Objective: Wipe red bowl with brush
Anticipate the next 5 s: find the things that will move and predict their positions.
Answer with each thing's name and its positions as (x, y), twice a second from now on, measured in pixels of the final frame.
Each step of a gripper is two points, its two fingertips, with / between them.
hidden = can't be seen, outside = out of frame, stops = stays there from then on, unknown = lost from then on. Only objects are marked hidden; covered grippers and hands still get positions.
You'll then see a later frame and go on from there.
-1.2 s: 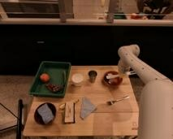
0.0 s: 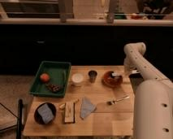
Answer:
white dish brush: (124, 74) (120, 74) (121, 76) (121, 76) (120, 75) (118, 75) (120, 77) (122, 77) (121, 75) (119, 74) (117, 74)
robot's right gripper: (128, 77)/(127, 75) (123, 77)/(122, 76) (123, 80)/(123, 78) (128, 80)/(127, 79) (126, 77)/(126, 76) (120, 78)/(120, 76) (123, 81)/(122, 80) (126, 81)/(126, 79) (125, 77)/(124, 76) (121, 77)/(120, 76) (120, 77)/(119, 76)

